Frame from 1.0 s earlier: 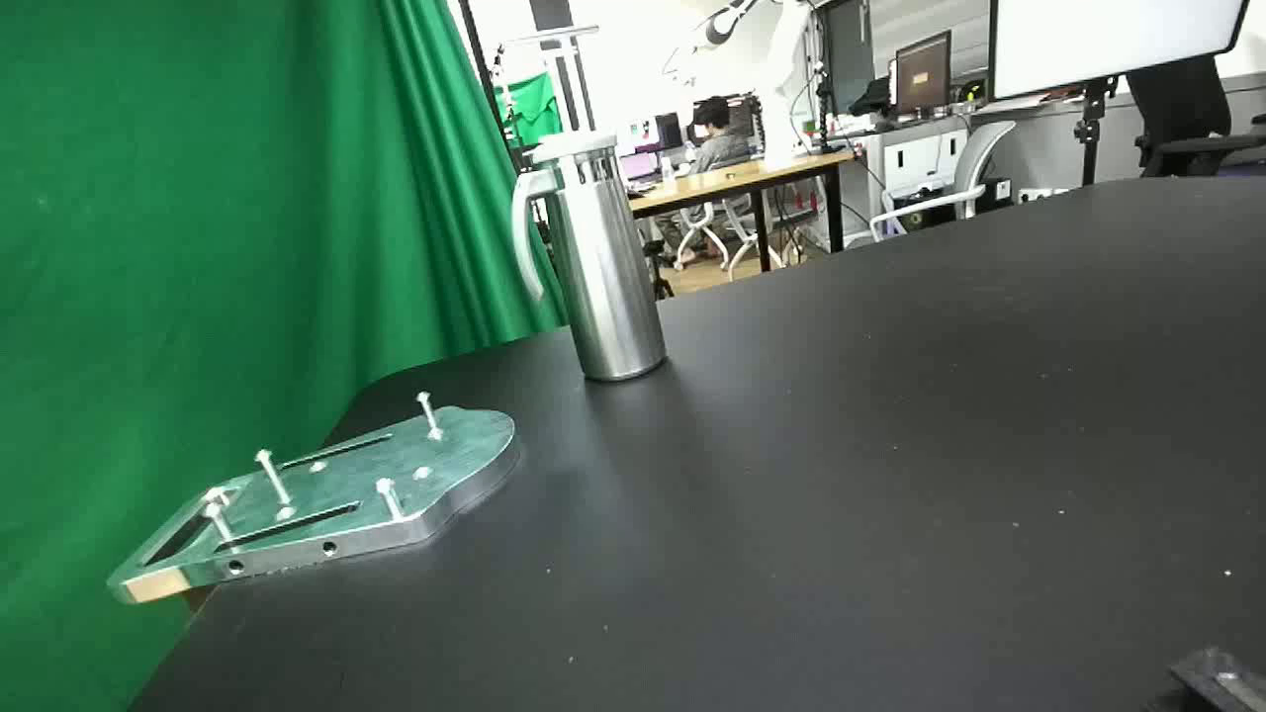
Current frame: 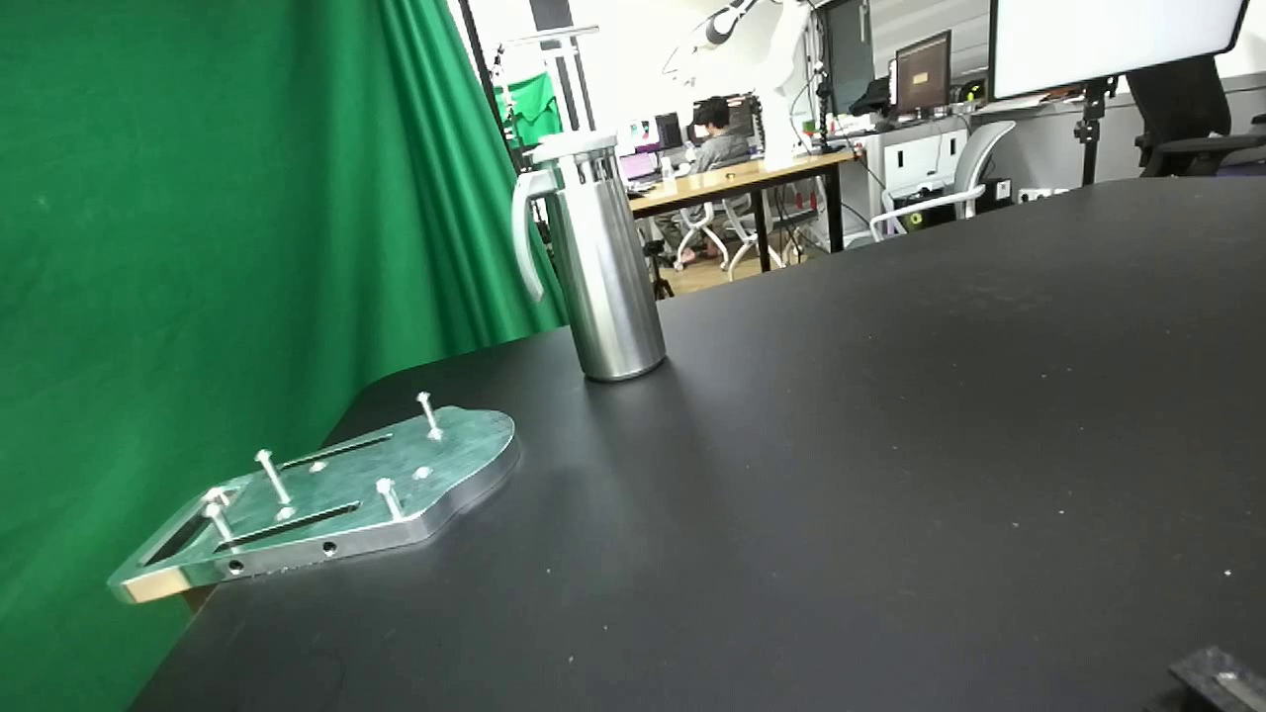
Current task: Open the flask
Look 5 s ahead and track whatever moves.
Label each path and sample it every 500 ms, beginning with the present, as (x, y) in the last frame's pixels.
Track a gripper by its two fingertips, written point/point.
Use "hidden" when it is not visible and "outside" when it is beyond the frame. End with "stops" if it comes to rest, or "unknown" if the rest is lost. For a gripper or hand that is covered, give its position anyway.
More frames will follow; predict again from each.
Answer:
black robot gripper: outside outside outside (641, 44)/(655, 42) (643, 47)/(657, 45) (630, 62)/(644, 60) (586, 92)/(599, 90) (541, 123)/(555, 121) (540, 131)/(554, 128) (542, 137)/(556, 134) (544, 142)/(558, 138)

